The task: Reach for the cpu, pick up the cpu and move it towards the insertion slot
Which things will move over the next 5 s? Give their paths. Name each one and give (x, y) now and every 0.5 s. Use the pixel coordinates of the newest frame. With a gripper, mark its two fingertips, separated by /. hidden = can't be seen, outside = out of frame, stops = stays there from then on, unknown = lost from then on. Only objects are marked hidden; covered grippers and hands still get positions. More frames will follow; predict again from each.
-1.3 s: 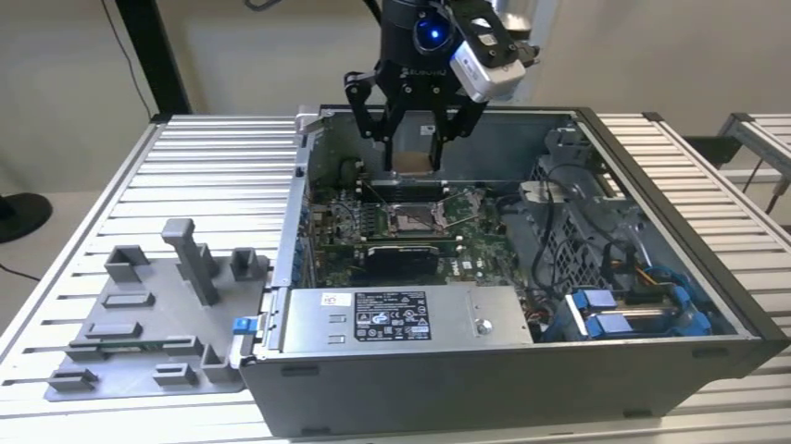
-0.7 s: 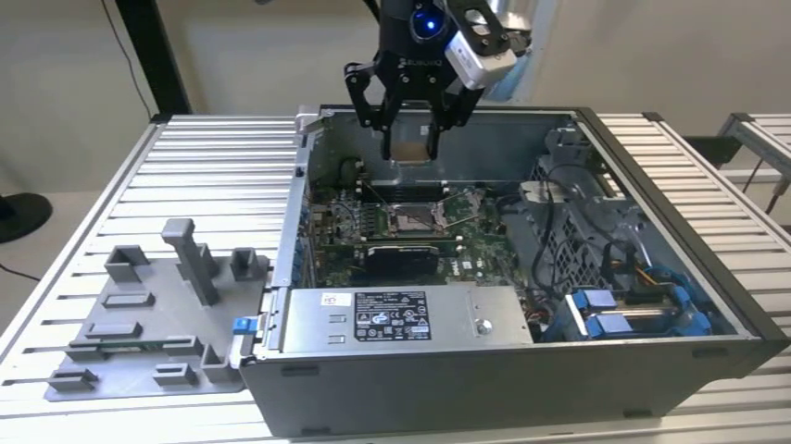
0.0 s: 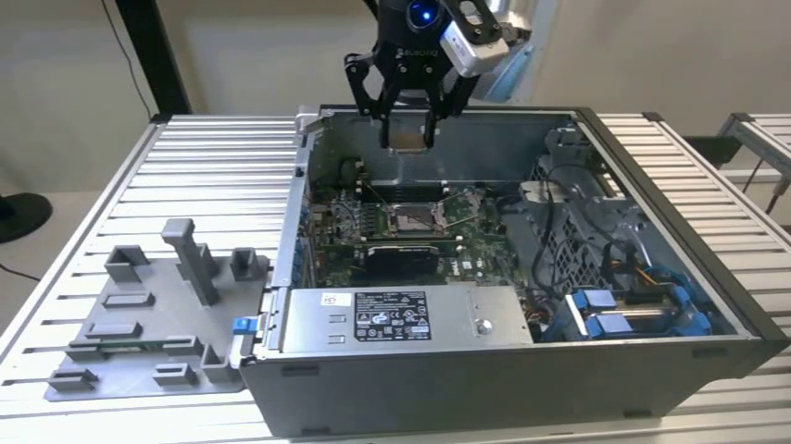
square metallic CPU chip: (407, 142) (405, 133) (404, 126) (402, 120) (401, 115) (400, 113) (400, 113) (400, 112) (400, 114) (404, 115) (411, 115)
gripper: (406, 145)/(406, 145) (404, 137)/(404, 137) (403, 129)/(403, 129) (402, 122)/(402, 122) (400, 116)/(400, 116) (400, 114)/(400, 114) (400, 114)/(400, 114) (400, 113)/(400, 113) (400, 115)/(400, 115) (402, 115)/(402, 115) (410, 116)/(410, 116)

